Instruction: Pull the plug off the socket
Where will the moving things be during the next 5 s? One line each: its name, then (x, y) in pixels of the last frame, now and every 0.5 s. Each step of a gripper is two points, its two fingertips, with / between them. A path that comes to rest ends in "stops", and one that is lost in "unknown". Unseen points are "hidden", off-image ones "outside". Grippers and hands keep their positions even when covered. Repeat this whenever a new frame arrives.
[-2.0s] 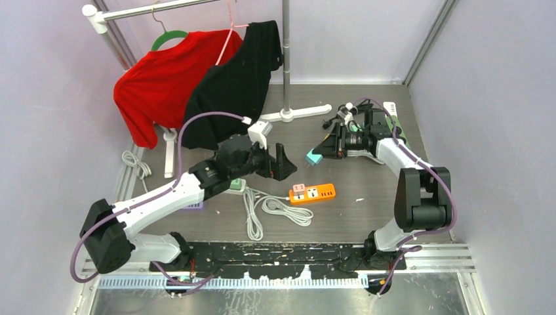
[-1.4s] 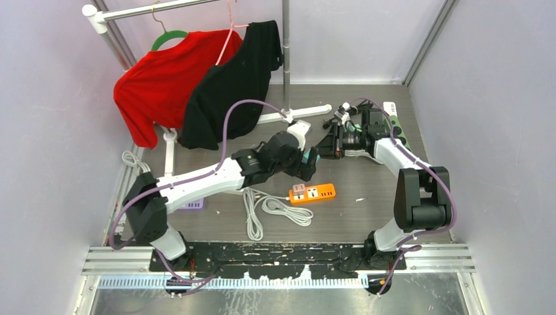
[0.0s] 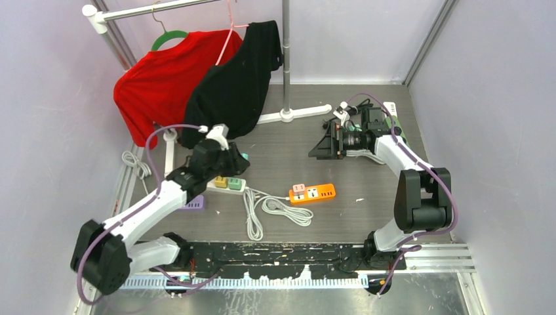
teal plug: (242, 158) hidden (191, 171) (192, 171) (193, 171) (193, 171) (193, 171) (193, 171) (193, 171) hidden hidden
orange power strip: (312, 193) (312, 193) (312, 193) (312, 193) (312, 193) (312, 193) (315, 194) (318, 195) (322, 196) stops
robot's left gripper: (239, 164)/(248, 163) (200, 163)/(208, 157) (189, 173)/(196, 166) (185, 176)/(196, 163) (201, 169)/(209, 159) (250, 187)/(258, 192) (263, 196)/(275, 212) (275, 186)/(286, 210) (295, 182)/(304, 206) (302, 182)/(307, 203) (307, 190)/(309, 201)
robot's right gripper: (309, 155)/(316, 157) (309, 155)/(316, 157) (309, 155)/(317, 157) (309, 156)/(318, 158) (314, 185)/(317, 165) (311, 206)/(306, 184) (301, 196)/(300, 180) (300, 194)/(299, 186) (310, 191)/(309, 183) stops

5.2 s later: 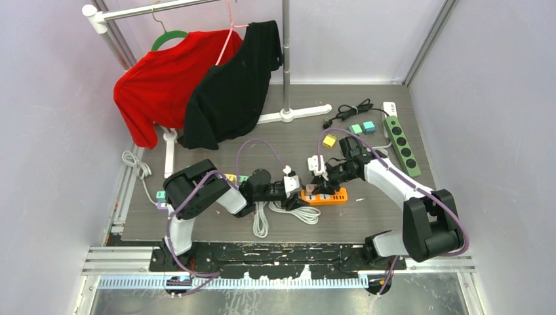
pink plug: (310, 189) (310, 189) (309, 189) (309, 189) (313, 182) (314, 174) (311, 165) (309, 163) hidden hidden hidden
robot's left gripper: (307, 190)/(309, 201) (306, 189)/(308, 200) (305, 189)/(307, 201) (306, 191)/(308, 202) (304, 189)/(307, 200) (298, 173)/(306, 193) (278, 170)/(292, 180) (277, 176)/(302, 176) (291, 164)/(318, 169) (297, 161)/(318, 167) (303, 166)/(315, 170)
robot's right gripper: (312, 192)/(311, 185) (310, 191)/(309, 183) (309, 190)/(308, 183) (309, 193)/(307, 185) (314, 192)/(313, 185) (316, 175)/(317, 170) (312, 163)/(314, 162) stops

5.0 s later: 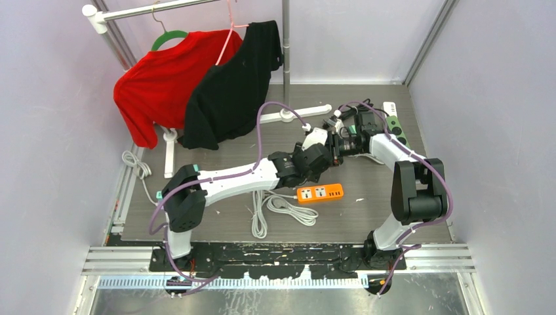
robot's left gripper: (303, 165)/(315, 170) (300, 170)/(310, 174) (267, 169)/(278, 172) (212, 164)/(223, 161) (187, 178)/(196, 172) (182, 181)/(190, 174) (181, 184)/(190, 174) (180, 181)/(192, 167) (196, 172)/(211, 157) (208, 152)/(223, 144) (206, 158)/(228, 161)
robot's right gripper: (309, 164)/(311, 166) (309, 165)/(313, 168) (309, 167)/(313, 169) (309, 168)/(313, 169) (309, 168)/(313, 169) (309, 169)/(313, 170) (310, 170)/(313, 170) (310, 170)/(313, 171) (313, 176)/(314, 173) (317, 190)/(320, 173) (317, 203)/(315, 179)

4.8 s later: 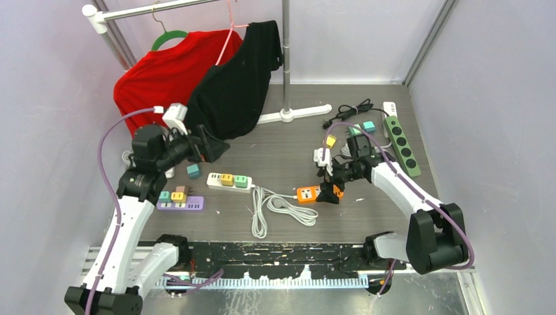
orange power strip: (320, 193) (318, 189) (316, 184) (315, 179) (342, 161) (370, 142) hidden hidden hidden (392, 150) (392, 150)
robot's left gripper: (209, 142)/(229, 144) (199, 161)/(223, 166) stops
robot's right gripper: (316, 199)/(317, 176) (319, 207)/(315, 184) (317, 202)/(314, 190) (309, 187)/(308, 173) (321, 167)/(322, 151) (357, 141)/(366, 130) (378, 145)/(390, 141) (375, 146)/(397, 142) (339, 141)/(356, 124) (300, 189)/(306, 170) (293, 209)/(295, 187)

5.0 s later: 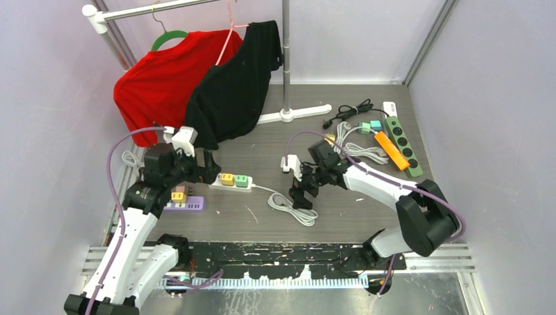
white power strip: (230, 182) (230, 182) (230, 182) (251, 183) (283, 179) (287, 178) (287, 178) (287, 178) (290, 187) (293, 197) (295, 206)
green plug: (241, 180) (241, 180) (241, 180) (264, 180) (298, 176) (301, 176) (301, 176) (301, 176) (304, 183) (307, 191) (309, 199)
yellow plug: (227, 179) (227, 179) (227, 179) (249, 181) (283, 177) (287, 177) (287, 177) (287, 177) (290, 185) (293, 194) (296, 203)
robot's left gripper: (196, 162)/(220, 167) (196, 163)/(220, 167) (195, 163)/(220, 168) (195, 163)/(220, 167) (196, 162)/(220, 168) (199, 163)/(223, 169) (222, 160)/(239, 165) (255, 195)/(268, 213) (250, 192)/(264, 210) (259, 203)/(269, 226) (279, 202)/(287, 226)
robot's right gripper: (293, 207)/(296, 185) (292, 221)/(291, 198) (295, 211)/(295, 200) (317, 199)/(317, 191) (351, 196)/(353, 189) (347, 190)/(353, 172) (326, 185)/(326, 159) (306, 184)/(301, 161) (301, 181)/(298, 164) (301, 186)/(298, 179) (309, 204)/(305, 197)

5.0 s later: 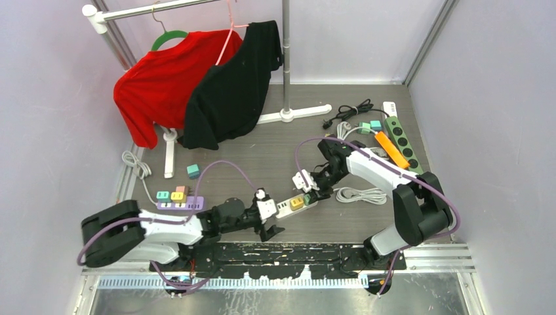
robot's left gripper: (276, 203)/(284, 228) (287, 203)/(294, 219) (288, 207)/(293, 218) (287, 207)/(292, 219) (287, 206)/(293, 218) stops

